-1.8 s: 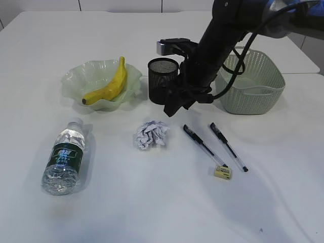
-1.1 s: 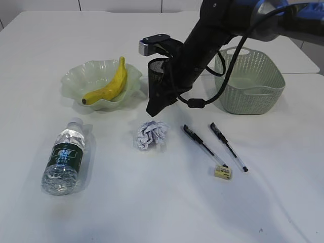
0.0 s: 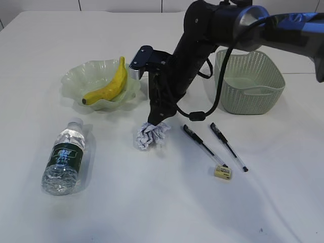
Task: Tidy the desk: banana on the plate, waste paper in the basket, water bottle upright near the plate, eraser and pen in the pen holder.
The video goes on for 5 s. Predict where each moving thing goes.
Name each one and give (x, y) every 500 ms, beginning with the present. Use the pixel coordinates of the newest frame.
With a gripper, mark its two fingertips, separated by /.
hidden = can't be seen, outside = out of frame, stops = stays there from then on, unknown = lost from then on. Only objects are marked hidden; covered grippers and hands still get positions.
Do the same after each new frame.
crumpled paper ball: (152, 135) (151, 135) (151, 135) (150, 135) (143, 124) (136, 112) (128, 87) (130, 64) (148, 50) (172, 30) (203, 19)
robot's right gripper: (153, 122)/(158, 107) (152, 132)/(156, 117) (150, 135)/(154, 120) (150, 137)/(153, 124) (151, 132)/(152, 130) (144, 128)/(144, 126) (128, 85)/(130, 84) (129, 68)/(131, 67) (150, 46)/(151, 45) (173, 33)/(175, 32) (206, 22)/(208, 21)

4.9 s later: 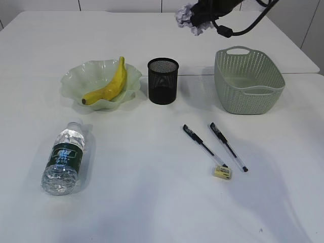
crumpled paper ball: (194, 19) (231, 19) (261, 22) (256, 56) (255, 55) (253, 55) (251, 67) (247, 83) (249, 79) stops
robot's right gripper: (197, 23)/(199, 22) (236, 21)/(238, 20) (264, 22)/(266, 21) (256, 56)/(259, 55) (256, 56)/(258, 55) (254, 56)/(256, 56) (249, 58)/(257, 58) (246, 59)/(256, 59) (250, 43)/(261, 43) (265, 21)/(277, 20) outside

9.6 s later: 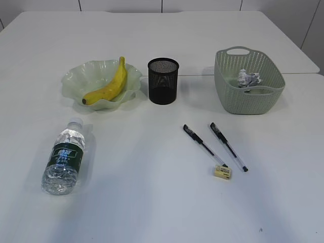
robot's left gripper: outside outside (19, 27)/(50, 22) (27, 66)/(58, 62) (52, 112)/(81, 110) (51, 126)/(80, 126) (53, 136)/(81, 137) (55, 145)/(82, 145) (57, 143)/(84, 143) (66, 135)/(92, 134) (70, 135)/(95, 135)

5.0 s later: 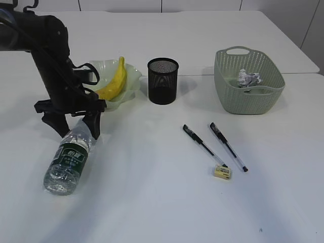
water bottle with green label: (70, 158) (70, 158) (69, 158) (68, 158) (68, 158) (66, 159) (65, 158) (63, 157) (61, 156) (61, 155) (58, 153)
robot's left gripper: (70, 135)/(95, 135) (70, 136)/(95, 135) (69, 136)/(95, 135) (68, 141)/(94, 140) (68, 142)/(94, 141) (68, 145)/(93, 145) (69, 145)/(87, 145) (66, 143)/(83, 144) (65, 142)/(82, 143) (65, 141)/(82, 143) (62, 140)/(78, 142)

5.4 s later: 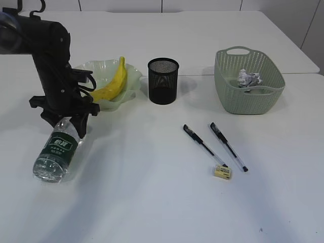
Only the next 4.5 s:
water bottle with green label: (58, 147) (62, 132) (57, 143) (49, 148) (40, 126) (33, 102) (42, 99) (46, 91) (39, 88) (18, 77)
robot's left gripper: (65, 130)/(81, 132) (68, 113)/(83, 114) (64, 131)/(80, 133) (56, 128)/(73, 129) (44, 107)/(63, 108) (31, 80)/(50, 81) (37, 71)/(56, 73) (38, 67)/(57, 69) (31, 66)/(50, 67) (3, 52)/(23, 53)

